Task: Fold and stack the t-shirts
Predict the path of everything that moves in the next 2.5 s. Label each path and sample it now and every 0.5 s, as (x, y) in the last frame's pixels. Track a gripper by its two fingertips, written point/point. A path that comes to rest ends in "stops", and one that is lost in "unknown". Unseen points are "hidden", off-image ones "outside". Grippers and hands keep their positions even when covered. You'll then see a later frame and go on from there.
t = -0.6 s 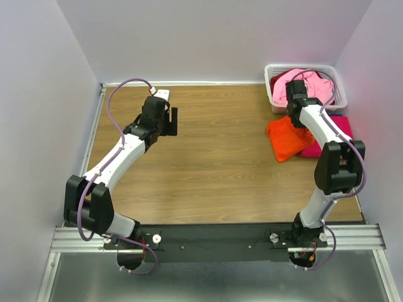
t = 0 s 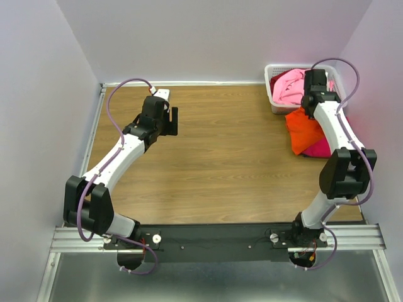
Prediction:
folded orange t-shirt: (307, 130) (317, 129) (320, 130) (324, 130) stops
robot's left gripper: (157, 125)/(174, 127) (157, 125)/(175, 126) (158, 126)/(175, 128) (157, 126)/(175, 127) (122, 111)/(145, 108) (106, 145)/(126, 139)
robot's right gripper: (326, 116)/(326, 116) (344, 123)/(344, 123) (340, 131)/(348, 131) (347, 120)/(368, 126) (352, 104)/(376, 119) (335, 133)/(361, 142)

